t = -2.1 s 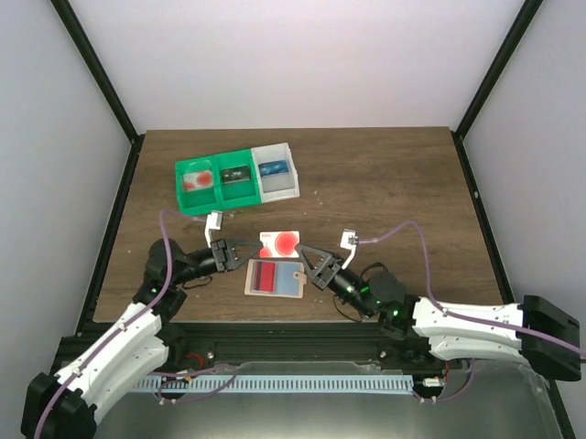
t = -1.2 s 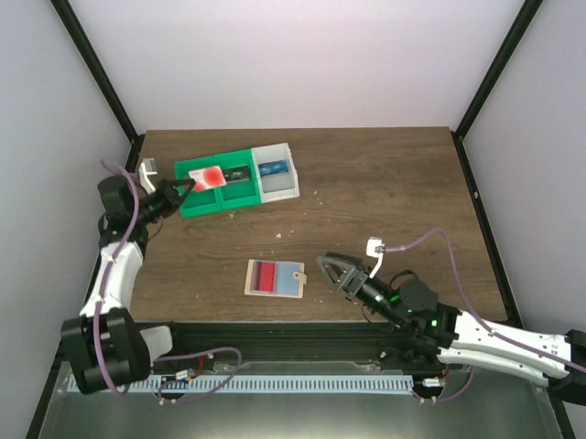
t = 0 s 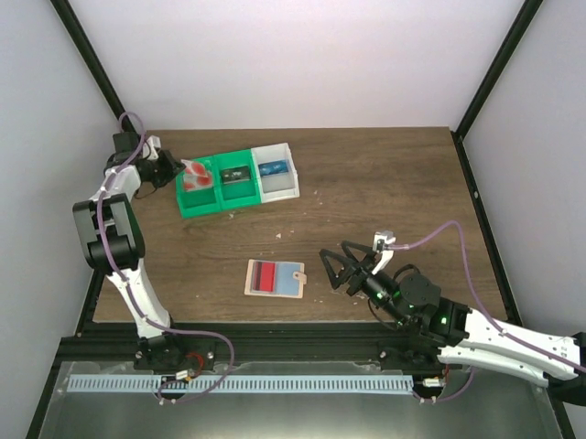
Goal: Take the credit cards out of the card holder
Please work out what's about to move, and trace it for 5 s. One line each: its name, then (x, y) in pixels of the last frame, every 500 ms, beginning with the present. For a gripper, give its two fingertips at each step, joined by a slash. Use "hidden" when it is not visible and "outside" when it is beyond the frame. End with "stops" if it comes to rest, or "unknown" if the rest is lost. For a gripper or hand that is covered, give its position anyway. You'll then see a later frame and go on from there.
robot's left gripper: (184, 165)/(184, 165) (191, 167)/(191, 167) (186, 166)/(191, 161) (173, 163)/(188, 149) (205, 181)/(221, 173) (244, 233)/(252, 230) (256, 255)/(256, 255) (256, 272)/(256, 272) (259, 273)/(259, 273) (256, 279)/(259, 278) (255, 276)/(262, 273)
robot's right gripper: (320, 250)/(342, 241) (315, 249)/(338, 241) (320, 246)/(342, 239) (320, 243)/(343, 240) (298, 252)/(327, 248) (292, 262)/(302, 262) (277, 277)/(285, 277) (272, 278)/(278, 279) (274, 276)/(278, 276) (282, 277)/(283, 278) (282, 278)/(283, 278)

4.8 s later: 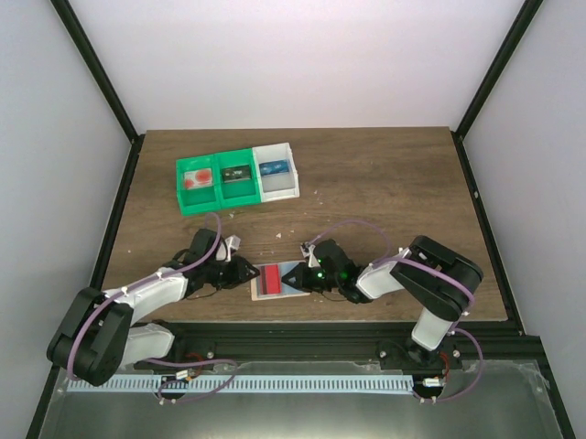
white card with red circles: (270, 279) (270, 279) (270, 279) (269, 279) (269, 279) (275, 279) (283, 270) (285, 253) (281, 246) (278, 251) (274, 248)
robot's left gripper: (255, 276)/(261, 273) (261, 274)/(262, 274) (262, 282)/(262, 282) (262, 282)/(262, 282) (262, 281)/(262, 281) (262, 281)/(262, 281) (259, 279)/(261, 278) (256, 250)/(271, 243) (263, 245)/(271, 234) (268, 250)/(272, 242) (270, 251)/(270, 251)
robot's right gripper: (282, 278)/(283, 278) (281, 277)/(283, 278) (279, 279)/(282, 280) (277, 280)/(279, 281) (278, 280)/(278, 280) (282, 280)/(282, 280) (289, 275)/(289, 275) (297, 254)/(297, 254) (289, 250)/(289, 250) (282, 252)/(282, 252) (277, 264)/(281, 256)

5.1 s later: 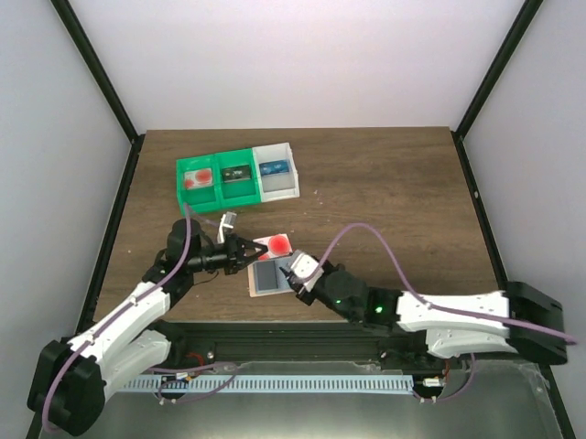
white card with red circles: (273, 247) (269, 241) (271, 246) (279, 242) (280, 237) (266, 219) (242, 198) (219, 189) (196, 180) (194, 171) (198, 171)
robot's left gripper: (269, 249)/(269, 249) (266, 245)/(266, 245) (268, 251)/(268, 252) (264, 240)/(264, 242) (264, 238)/(264, 238) (257, 225)/(257, 225) (216, 188)/(216, 188) (184, 171)/(184, 171) (185, 177)/(185, 177) (184, 167)/(184, 167) (192, 166)/(192, 166)
robot's right gripper: (281, 265)/(290, 253) (297, 238)/(307, 230) (289, 250)/(289, 250) (295, 246)/(295, 246) (297, 244)/(297, 244) (303, 246)/(306, 239) (306, 257)/(316, 247) (308, 254)/(320, 241) (308, 252)/(320, 240) (307, 248)/(321, 238) (308, 245)/(324, 237)

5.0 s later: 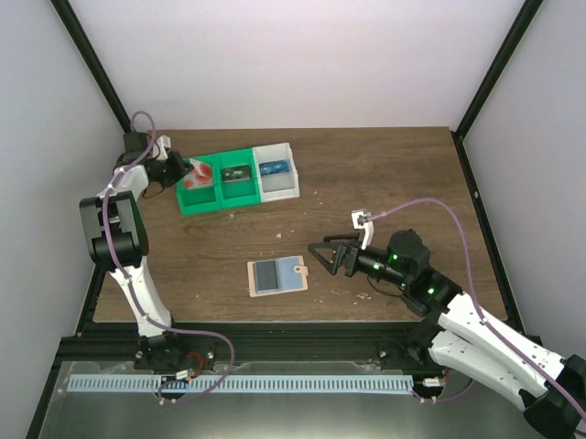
robot's left gripper: (192, 166)/(192, 166) (189, 167)/(190, 166) (179, 169)/(190, 159) (189, 168)/(211, 154) (235, 217)/(245, 215) (250, 257)/(260, 253) (253, 267)/(264, 259) stops
robot's right gripper: (309, 245)/(324, 237) (312, 242)/(328, 235) (312, 241)/(329, 235) (311, 245)/(333, 246) (307, 254)/(318, 254) (283, 267)/(290, 267) (272, 272)/(276, 271) (275, 276)/(278, 276) stops

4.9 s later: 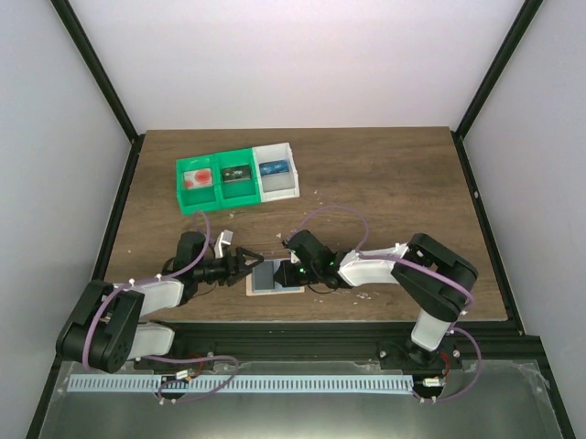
black VIP card: (264, 275) (263, 275) (263, 275) (263, 275) (265, 275) (267, 275) (273, 273) (278, 273) (283, 274) stops
robot's left gripper: (254, 269)/(265, 259) (254, 269)/(265, 259) (254, 270)/(265, 259) (255, 271)/(266, 260) (260, 268)/(268, 257) (261, 270)/(269, 259) (274, 267)/(283, 257) (276, 264)/(285, 255) (274, 258)/(281, 254) (272, 273)/(278, 269) (274, 273)/(278, 271)
robot's right gripper: (274, 277)/(276, 277) (274, 279)/(276, 279) (274, 279)/(276, 279) (274, 279)/(276, 279) (274, 279)/(275, 279) (273, 279)/(275, 279) (288, 270)/(293, 270) (292, 267)/(299, 267) (288, 267)/(294, 267) (290, 277)/(294, 276) (290, 276)/(293, 276)

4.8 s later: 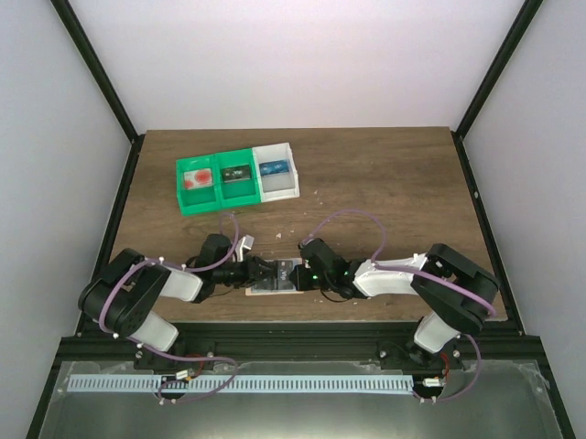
black VIP card: (285, 275) (285, 275) (284, 275) (278, 274) (266, 260) (261, 247) (271, 249) (280, 272) (285, 290) (284, 282) (283, 273)
robot's left gripper: (273, 273)/(279, 270) (275, 273)/(279, 270) (277, 272)/(277, 272) (274, 272)/(274, 272) (257, 258)/(257, 258) (253, 246)/(253, 246) (259, 247)/(259, 247) (266, 266)/(266, 265) (268, 280)/(267, 280) (269, 283)/(269, 283) (264, 249)/(264, 249)
robot's right gripper: (290, 276)/(293, 276) (289, 276)/(293, 276) (289, 276)/(293, 276) (290, 276)/(293, 276) (289, 277)/(294, 277) (273, 261)/(283, 263) (268, 252)/(268, 252) (291, 285)/(291, 285) (291, 297)/(291, 297) (288, 296)/(288, 296) (290, 290)/(295, 283)

